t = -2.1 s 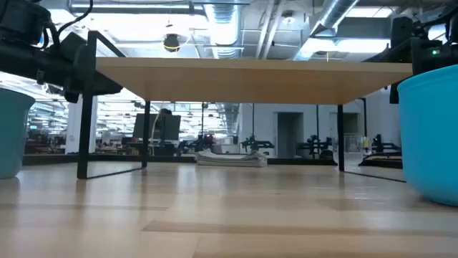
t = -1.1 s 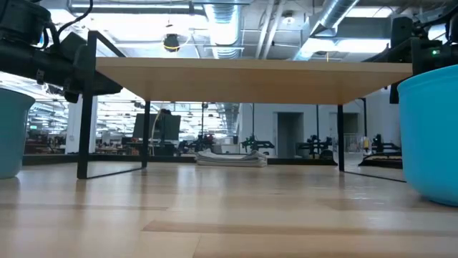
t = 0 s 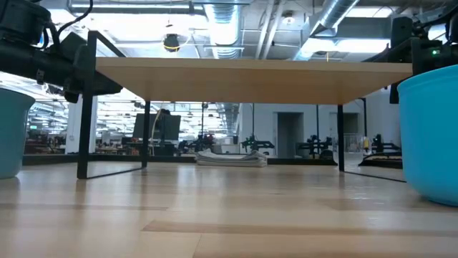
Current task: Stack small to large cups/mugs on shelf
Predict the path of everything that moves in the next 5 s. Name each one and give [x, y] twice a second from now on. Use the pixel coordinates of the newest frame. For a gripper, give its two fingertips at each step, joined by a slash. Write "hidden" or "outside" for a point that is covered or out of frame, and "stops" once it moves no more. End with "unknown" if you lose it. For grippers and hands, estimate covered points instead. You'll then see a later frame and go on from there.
robot's right gripper: [335, 64]/[336, 68] [335, 64]/[336, 68] [335, 64]/[336, 68] [335, 64]/[336, 68] [335, 64]/[336, 68] [335, 65]/[336, 68] [337, 65]/[339, 68] [344, 71]/[346, 73] [336, 66]/[338, 68] [339, 65]/[341, 67] [347, 77]/[350, 78]

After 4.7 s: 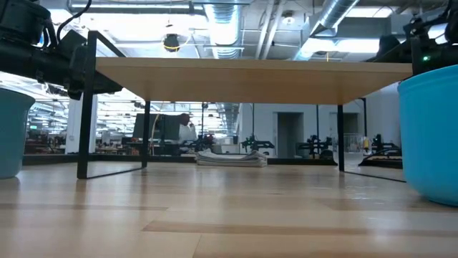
robot's left gripper: [119, 88]/[120, 85] [117, 90]/[119, 88] [117, 90]/[119, 87] [116, 91]/[120, 85] [116, 65]/[118, 57] [108, 21]/[105, 3] [90, 45]/[88, 27] [60, 65]/[57, 48] [24, 72]/[15, 56] [8, 79]/outside [4, 89]/outside
robot's right gripper: [343, 63]/[345, 65] [348, 78]/[351, 79] [348, 83]/[350, 84] stops

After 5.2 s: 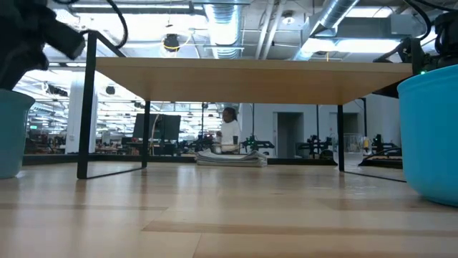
teal mug: [6, 133] [6, 133] [3, 133] [10, 132] [22, 113] [41, 72] [69, 39] [109, 26] [149, 13] [177, 19] [186, 23]
robot's left gripper: [1, 95]/outside outside outside [3, 106]/[2, 106] [25, 95]/[25, 95] [40, 66]/[40, 65] [70, 31]/[69, 30] [101, 22]/[101, 21] [147, 9]/[147, 8] [174, 23]/[174, 22] [178, 23]/[178, 23]

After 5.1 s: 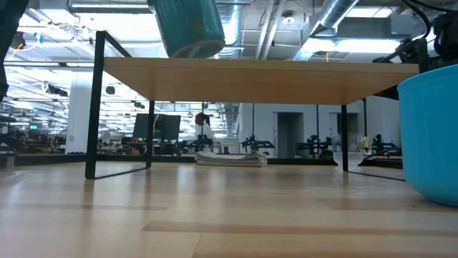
teal mug: [187, 24] [189, 25] [191, 26] [179, 31] [176, 32] [175, 31] [176, 31] [177, 32] [182, 35] [180, 35] [171, 36]
robot's left gripper: [179, 24]/[179, 23] [182, 33]/[182, 33] [182, 31]/[182, 31] [172, 43]/[172, 43] [171, 42]/[171, 42] [170, 41]/[170, 41] [170, 42]/[170, 40] [170, 42]/[170, 40] [171, 45]/[170, 37] [172, 49]/[170, 44] [172, 48]/[171, 46]

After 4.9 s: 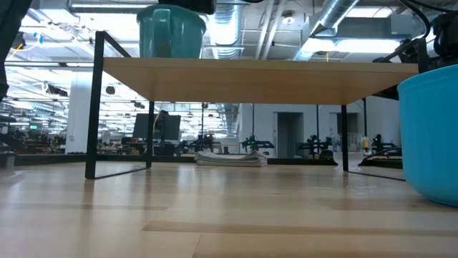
robot's left gripper: [171, 48]/[171, 47] [172, 50]/[170, 46] [173, 52]/[168, 41] [177, 30]/[175, 21] outside [156, 2]/outside [146, 27]/[146, 26] [135, 48]/[135, 47] [128, 67]/[128, 66] [123, 72]/[123, 71] [123, 73]/[123, 72]
robot's right gripper: [347, 87]/[350, 88] [347, 87]/[350, 88] [347, 87]/[350, 88] [347, 87]/[350, 88] [347, 87]/[350, 88] [347, 87]/[350, 88] [345, 87]/[348, 88] [341, 85]/[343, 86] [341, 82]/[343, 83] [343, 65]/[346, 67] [349, 27]/[350, 31]

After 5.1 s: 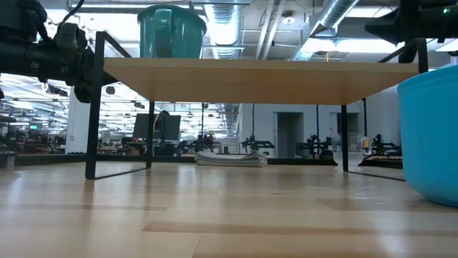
robot's right gripper: [350, 23]/[351, 27] outside outside outside outside outside outside outside outside outside [372, 12]/[345, 28]

